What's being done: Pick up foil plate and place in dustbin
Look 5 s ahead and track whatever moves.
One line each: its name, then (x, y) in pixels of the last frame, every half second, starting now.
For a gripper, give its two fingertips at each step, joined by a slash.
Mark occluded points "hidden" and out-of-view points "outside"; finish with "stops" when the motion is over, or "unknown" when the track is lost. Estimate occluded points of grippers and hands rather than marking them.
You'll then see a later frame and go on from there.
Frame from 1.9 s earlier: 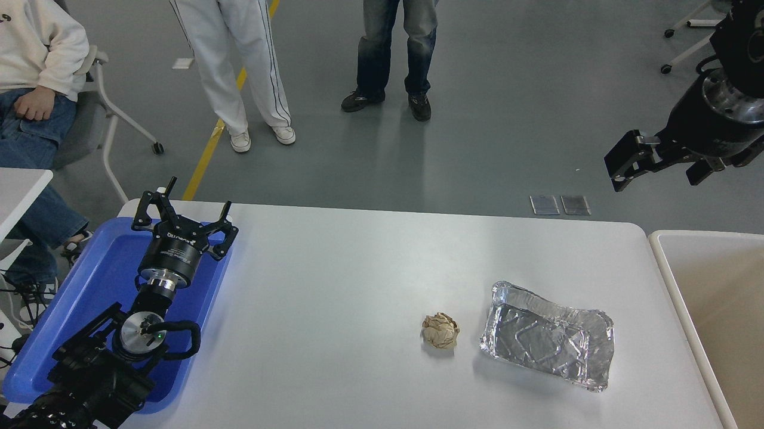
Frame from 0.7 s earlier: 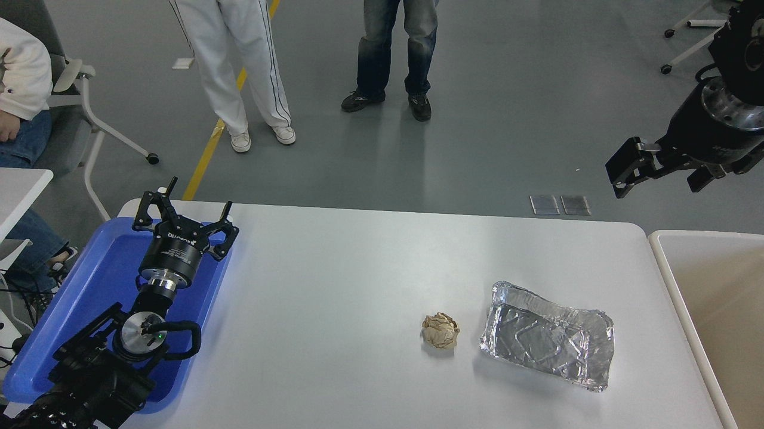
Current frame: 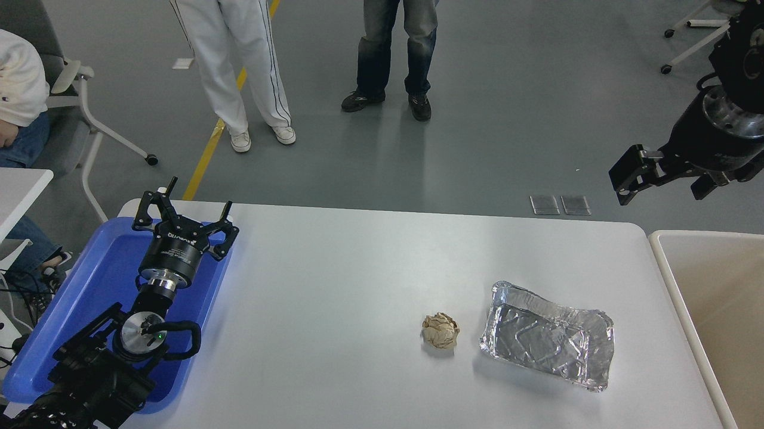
aluminium foil tray: (547, 336) (547, 336) (547, 336) (547, 336) (547, 336) (547, 336) (547, 336) (547, 336) (542, 342) (544, 323) (561, 301)
robot's right gripper: (628, 196)/(698, 191) (633, 206)/(703, 202) (627, 256)/(695, 256) (637, 302)/(699, 306) (636, 318)/(694, 325) (604, 340)/(657, 351) (589, 345)/(638, 357) (592, 358)/(609, 362) (596, 371)/(596, 371) (601, 351)/(601, 351) (628, 328)/(628, 328)

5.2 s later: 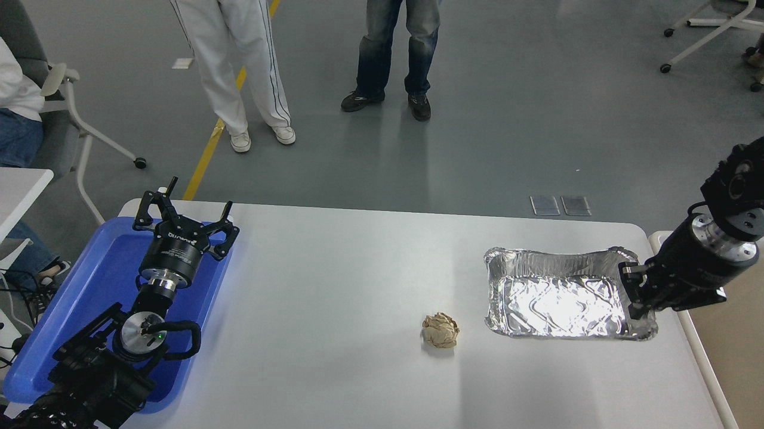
aluminium foil tray: (567, 294) (573, 247) (582, 212) (590, 193) (668, 204) (751, 240) (763, 282) (763, 302) (763, 288) (763, 273) (763, 283)
robot's right gripper: (638, 316)/(638, 316) (648, 262)/(648, 262) (664, 222)/(664, 222) (668, 203)/(668, 203) (754, 228)/(754, 228) outside outside outside outside outside outside

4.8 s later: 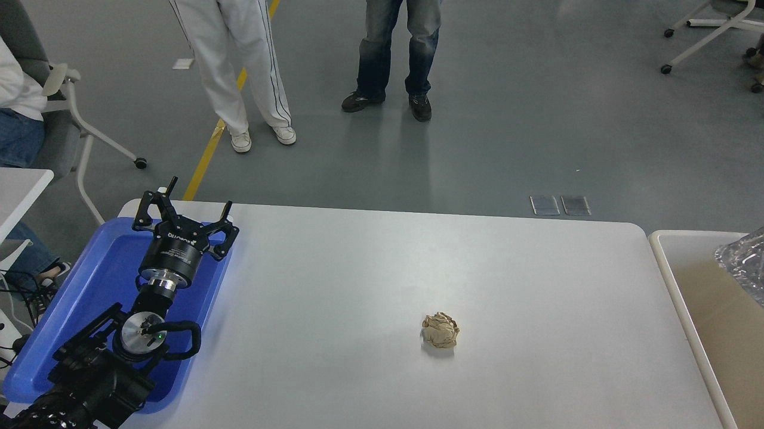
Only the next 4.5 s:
aluminium foil tray: (763, 272) (763, 295) (731, 369) hidden hidden hidden hidden hidden hidden hidden
robot's right gripper: outside outside outside outside outside outside (730, 348)/outside (710, 323)/outside (640, 248)/(708, 254) (595, 220)/(662, 220)

